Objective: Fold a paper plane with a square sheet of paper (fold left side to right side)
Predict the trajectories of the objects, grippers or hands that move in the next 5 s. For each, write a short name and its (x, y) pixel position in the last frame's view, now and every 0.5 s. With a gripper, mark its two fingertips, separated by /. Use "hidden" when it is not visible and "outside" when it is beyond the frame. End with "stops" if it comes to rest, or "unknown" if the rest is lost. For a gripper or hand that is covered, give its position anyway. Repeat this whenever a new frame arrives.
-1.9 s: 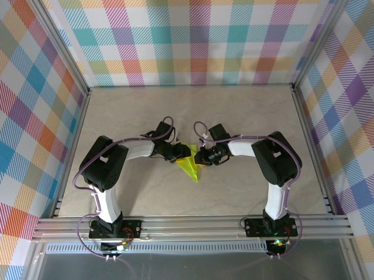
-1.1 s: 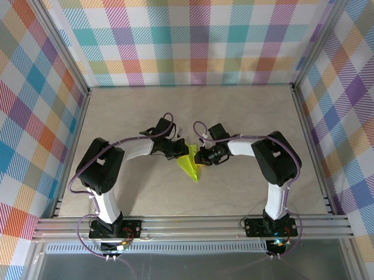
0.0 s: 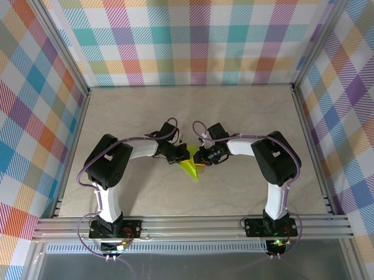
robot's right gripper: (194, 164)/(196, 164) (193, 163)/(196, 164) (196, 158)/(200, 159) (195, 163)/(198, 164) (192, 174)/(193, 174) (194, 178)/(195, 178) (194, 179)/(195, 179) (195, 180)/(196, 180) (196, 182)/(197, 182) (199, 181)/(200, 182) (193, 169)/(193, 169)

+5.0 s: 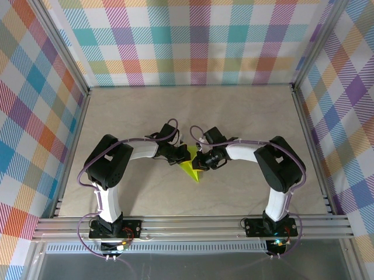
robot's left gripper: (190, 160)/(190, 160) (189, 160)/(190, 160) (189, 156)/(189, 156) (189, 158)/(189, 158) (188, 158)/(189, 158) (183, 147)/(183, 147) (176, 139)/(176, 139) (189, 149)/(189, 149) (189, 154)/(189, 154) stops

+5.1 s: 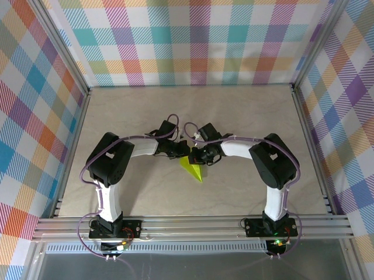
yellow-green folded paper: (191, 160) (191, 161) (192, 161) (192, 161) (192, 161) (192, 161) (192, 160) (192, 160) (193, 156) (192, 145) (188, 135)
robot's left gripper: (190, 154)/(190, 154) (190, 154)/(190, 154) (190, 154)/(190, 154) (190, 154)/(190, 154) (190, 154)/(190, 154) (190, 154)/(190, 154) (188, 149)/(193, 147) (172, 149)/(179, 147) (170, 144)/(178, 142) (168, 133)/(175, 132) (183, 128)/(186, 129)
robot's right gripper: (190, 163)/(190, 163) (191, 165)/(191, 165) (194, 170)/(194, 170) (198, 173)/(198, 173) (201, 177)/(202, 177) (205, 181)/(205, 181) (205, 170)/(209, 170) (198, 163)/(203, 163) (199, 163)/(200, 163) (202, 145)/(202, 144) (198, 141)/(198, 141)

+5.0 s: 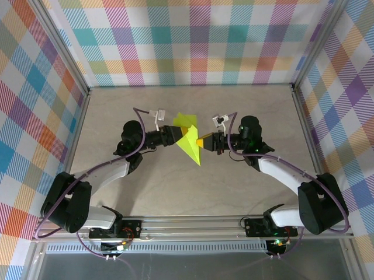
yellow-green folded paper: (188, 134) (188, 134) (189, 133) (192, 135) (196, 138) (202, 141) (209, 146) (213, 150) (212, 153) stops
robot's left gripper: (185, 129)/(188, 130) (187, 129)/(187, 129) (187, 127)/(187, 127) (191, 131)/(191, 131) (190, 131)/(192, 133) (145, 122)/(163, 125) (125, 123)/(149, 130) (128, 127)/(151, 135) (128, 126)/(151, 134) (129, 127)/(152, 135) (131, 128)/(154, 136)
robot's right gripper: (197, 141)/(197, 141) (197, 142)/(197, 141) (203, 149)/(207, 143) (200, 150)/(202, 146) (201, 144)/(201, 144) (208, 139)/(208, 139) (220, 143)/(220, 143) (216, 152)/(217, 152) (208, 160)/(212, 156) (204, 159)/(214, 153) (208, 152)/(227, 148)

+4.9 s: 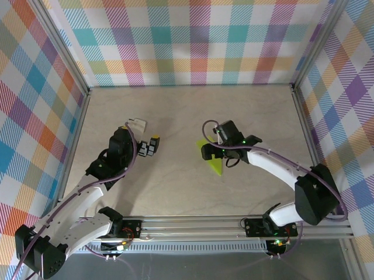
yellow-green folded paper: (212, 153) (212, 153) (212, 153) (212, 153) (212, 153) (212, 153) (211, 154) (200, 149) (198, 151) (198, 156) (198, 158)
robot's left gripper: (131, 128)/(154, 136) (132, 129)/(154, 137) (137, 126)/(158, 132) (163, 144)/(177, 141) (187, 150)/(198, 145) (197, 150)/(205, 146) (204, 146)/(204, 146) (190, 136)/(190, 136) (192, 143)/(192, 143) (191, 145)/(192, 145) (191, 147)/(191, 147)
robot's right gripper: (207, 153)/(226, 148) (217, 150)/(235, 151) (223, 146)/(239, 151) (226, 147)/(240, 153) (227, 146)/(241, 152) (228, 148)/(243, 154) (227, 149)/(242, 155) (217, 150)/(224, 153) (207, 149)/(211, 149) (206, 148)/(208, 147) (206, 143)/(207, 143)

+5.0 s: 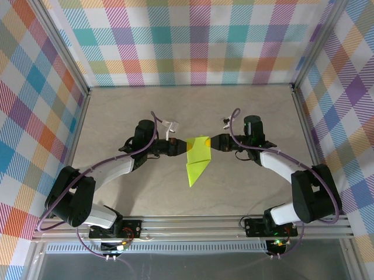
yellow-green folded paper: (198, 158) (198, 161) (198, 162) (199, 164) (200, 165) (200, 166) (199, 167) (199, 167) (197, 167) (193, 164) (199, 159)
robot's left gripper: (191, 147)/(191, 147) (188, 152)/(191, 152) (180, 155)/(187, 156) (193, 171)/(201, 177) (197, 173)/(206, 181) (196, 173)/(204, 179) (197, 174)/(203, 179) (199, 176)/(201, 178) (196, 176)/(196, 176) (192, 172)/(192, 172) (195, 167)/(195, 167)
robot's right gripper: (206, 143)/(207, 143) (206, 148)/(206, 148) (208, 152)/(208, 153) (207, 151)/(208, 151) (207, 152)/(208, 152) (207, 153)/(207, 153) (206, 154)/(206, 154) (206, 154)/(206, 154) (206, 150)/(209, 152) (221, 137)/(227, 141) (213, 151)/(217, 154)

